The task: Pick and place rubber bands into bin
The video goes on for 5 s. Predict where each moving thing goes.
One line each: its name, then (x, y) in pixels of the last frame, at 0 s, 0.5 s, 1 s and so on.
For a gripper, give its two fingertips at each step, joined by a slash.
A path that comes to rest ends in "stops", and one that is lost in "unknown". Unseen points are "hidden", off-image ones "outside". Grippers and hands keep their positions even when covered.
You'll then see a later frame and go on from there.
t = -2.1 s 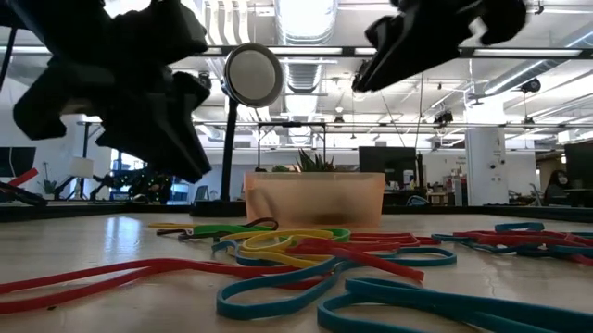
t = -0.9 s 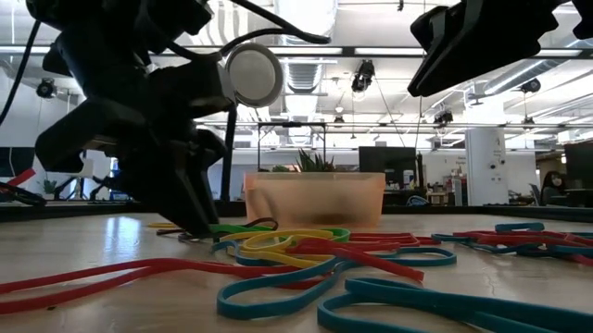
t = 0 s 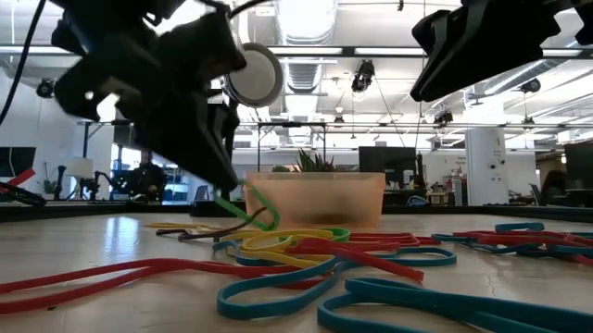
green rubber band: (248, 206) (281, 167) (307, 140) (304, 160) hidden hidden hidden hidden hidden hidden hidden
robot's left gripper: (232, 183)/(232, 183) (295, 106)/(295, 106) (303, 123)/(303, 123) (296, 143)/(297, 143) (290, 140)/(291, 141) (264, 71)/(260, 67) (257, 71)/(252, 67) (257, 73)/(252, 69) (254, 78)/(249, 74) stops
robot's right gripper: (423, 98)/(416, 99) (426, 103)/(419, 103) (426, 102)/(419, 103) (426, 103)/(419, 103) (457, 138)/(450, 138) (539, 166)/(524, 167) (552, 248)/(535, 243) (547, 232)/(536, 229) (533, 227)/(533, 227) (528, 226)/(526, 225) (538, 235)/(523, 229)

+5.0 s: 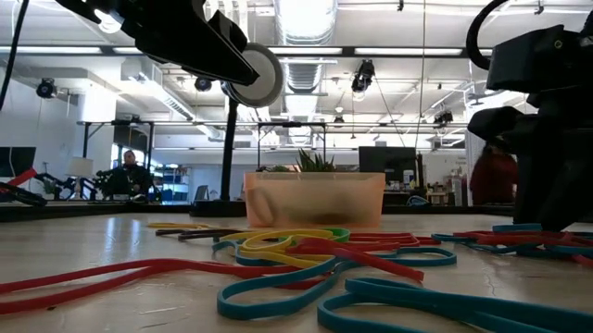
blue rubber band: (539, 230) (539, 230) (534, 213) (469, 137) (366, 73) (328, 107) (309, 154) hidden hidden hidden hidden
robot's left gripper: (254, 79)/(249, 76) (255, 79)/(250, 76) (254, 80)/(250, 77) (254, 81)/(250, 77) (254, 81)/(250, 78) (254, 81)/(249, 78) (254, 82)/(249, 80) (255, 83)/(250, 81) (250, 93)/(244, 91) (251, 93)/(246, 91) (236, 166)/(230, 164)
robot's right gripper: (538, 235)/(523, 229) (538, 241)/(534, 239) (527, 209)/(527, 209) (448, 70)/(448, 70) (369, 10)/(369, 10) (332, 63)/(332, 63) (314, 125)/(314, 125) (312, 160)/(312, 160) (312, 153)/(312, 152) (352, 81)/(348, 84) (451, 89)/(441, 92)

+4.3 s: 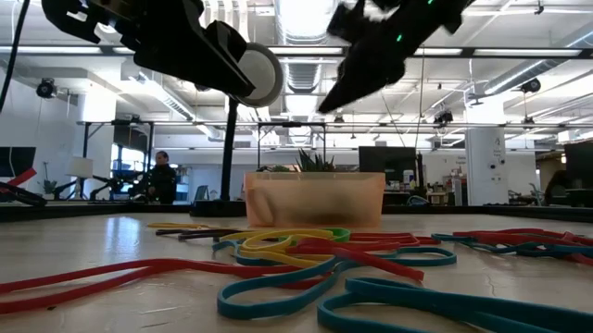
yellow rubber band: (286, 240) (289, 239) (292, 238) (295, 238) (293, 239) (292, 240) (293, 230) (302, 187) (307, 170) (311, 152) (309, 164)
robot's left gripper: (251, 92)/(246, 90) (241, 135)/(236, 133) (252, 197)/(245, 196) (264, 233)/(260, 235) (259, 230)/(254, 233) (255, 234)/(250, 237) (248, 239)/(248, 239) (290, 123)/(290, 123) (310, 32)/(310, 32) (311, 87)/(311, 87) (309, 131)/(309, 131)
robot's right gripper: (321, 110)/(320, 111) (422, 68)/(412, 73) (467, 98)/(458, 101) (471, 100)/(463, 102) (471, 100)/(463, 102) (471, 99)/(463, 102) (471, 99)/(463, 101) (471, 100)/(463, 102) (472, 100)/(463, 103) stops

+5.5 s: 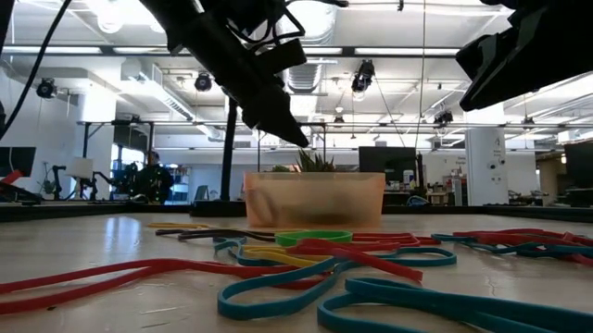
red rubber band: (524, 237) (524, 237) (524, 237) (524, 237) (521, 232) (521, 236) (521, 236) (467, 175) (413, 114) (361, 74) (324, 121)
robot's left gripper: (300, 139)/(301, 141) (216, 146)/(214, 147) (173, 155)/(168, 154) (208, 118)/(202, 117) stops
robot's right gripper: (474, 107)/(465, 109) (483, 132)/(475, 133) (523, 143)/(510, 147) (523, 208)/(507, 205) (495, 238)/(481, 233) (498, 233)/(485, 228) (493, 242)/(480, 237) (482, 224)/(482, 224) (444, 76)/(444, 76) (366, 24)/(366, 24) (326, 72)/(326, 72)

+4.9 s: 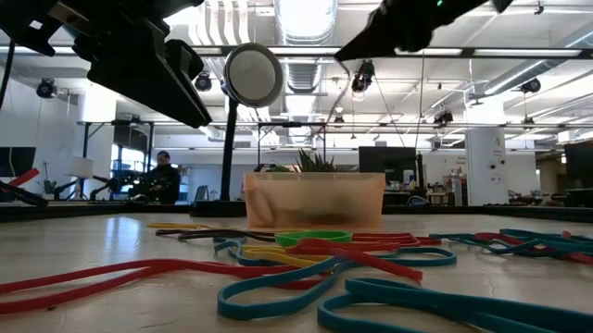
red rubber band: (327, 111) (312, 162) hidden hidden hidden hidden hidden hidden hidden hidden hidden
dark purple rubber band: (215, 234) (215, 234) (215, 234) (215, 234) (215, 234) (213, 235) (206, 237) (199, 240) (198, 239) (197, 236) (208, 240)
robot's left gripper: (207, 122)/(202, 120) (210, 119)/(204, 118) (210, 119)/(204, 118) (196, 157)/(191, 158) (190, 181)/(184, 181) (194, 227)/(187, 231) (181, 238)/(172, 239) (158, 243)/(145, 243) (151, 249)/(151, 249) (210, 162)/(210, 162) (273, 88)/(273, 88)
robot's right gripper: (334, 60)/(334, 60) (306, 141)/(306, 141) (314, 154)/(314, 154) (333, 102)/(325, 106) (390, 57)/(374, 64) (415, 34)/(400, 42) (417, 35)/(401, 44) (418, 38)/(402, 47) (418, 42)/(404, 49) (419, 57)/(406, 62) (414, 64)/(403, 68)

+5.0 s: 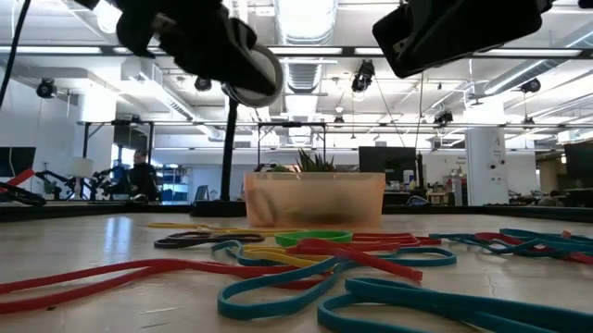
dark purple rubber band: (208, 240) (208, 240) (208, 240) (208, 240) (212, 226) (219, 201) (226, 177) (272, 122) (288, 144) (296, 170) (298, 174)
robot's left gripper: (273, 88)/(273, 88) (207, 161)/(207, 161) (183, 214)/(182, 214) (196, 223)/(178, 223) (185, 257)/(174, 258) (195, 239)/(195, 239) (234, 123)/(234, 123) (279, 63)/(279, 63) (296, 114)/(296, 114) (294, 149)/(294, 149) (294, 150)/(294, 150)
robot's right gripper: (414, 64)/(403, 68) (415, 73)/(405, 77) (416, 77)/(405, 81) (413, 80)/(402, 84) (413, 80)/(403, 84) (413, 81)/(403, 84) (415, 85)/(405, 88) (408, 87)/(399, 90) (413, 95)/(404, 98) (412, 99)/(403, 102) (412, 100)/(403, 102)

